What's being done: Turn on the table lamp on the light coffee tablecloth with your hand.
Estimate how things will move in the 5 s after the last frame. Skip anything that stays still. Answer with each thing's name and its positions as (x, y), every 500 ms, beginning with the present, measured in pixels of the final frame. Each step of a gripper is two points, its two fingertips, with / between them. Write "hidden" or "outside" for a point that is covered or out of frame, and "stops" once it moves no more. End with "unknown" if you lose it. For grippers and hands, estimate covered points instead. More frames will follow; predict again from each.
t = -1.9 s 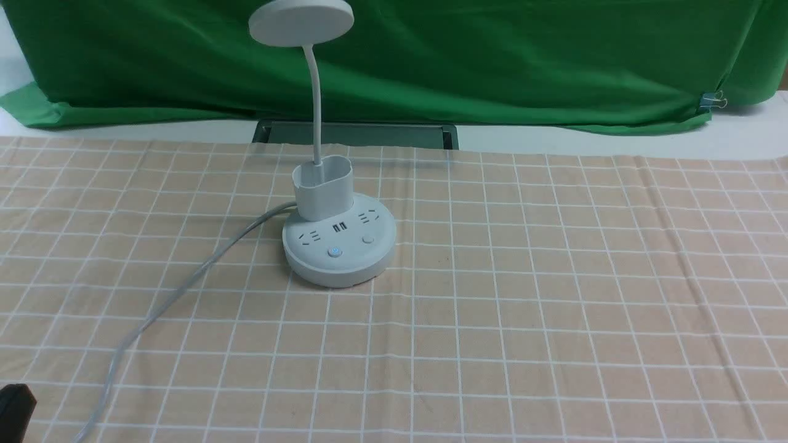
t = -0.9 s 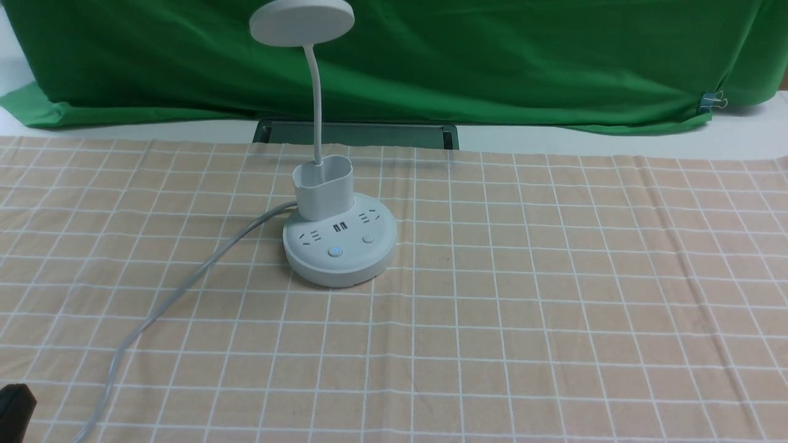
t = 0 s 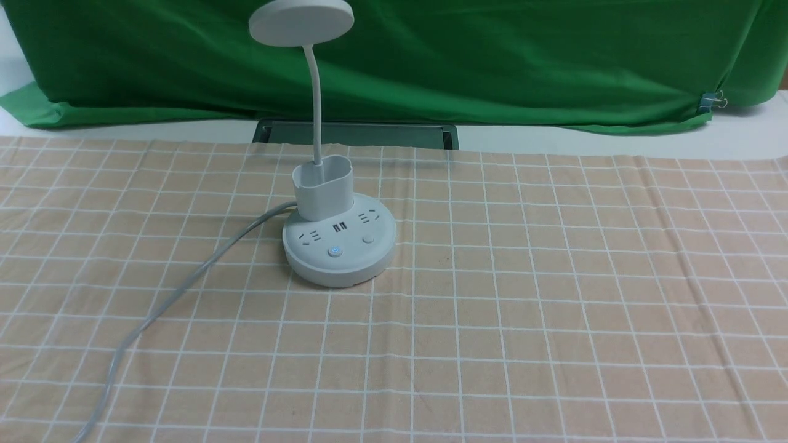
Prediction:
robot's left gripper: outside outside (65, 242)/(65, 242) (359, 328)/(359, 328) (398, 224)/(399, 224) (384, 233)/(384, 233) (390, 238)/(390, 238) (388, 247)/(388, 247) (388, 254)/(388, 254) (390, 254)/(390, 254) (387, 242)/(388, 242)

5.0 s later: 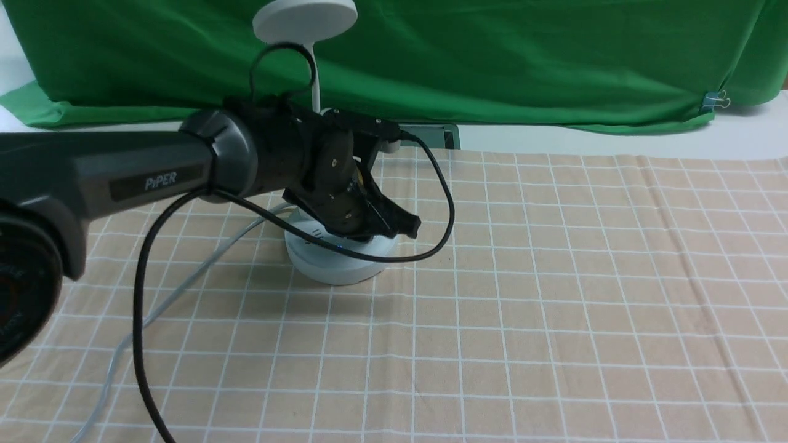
robot's left gripper: (387, 242)/(388, 242) (388, 236)/(388, 236) (386, 249)/(386, 249) (390, 255)/(390, 255) (323, 304)/(323, 304) (180, 288)/(180, 288) (159, 265)/(159, 265) (159, 264)/(159, 264) (92, 283)/(93, 284) (10, 369)/(10, 369) (33, 407)/(33, 407)

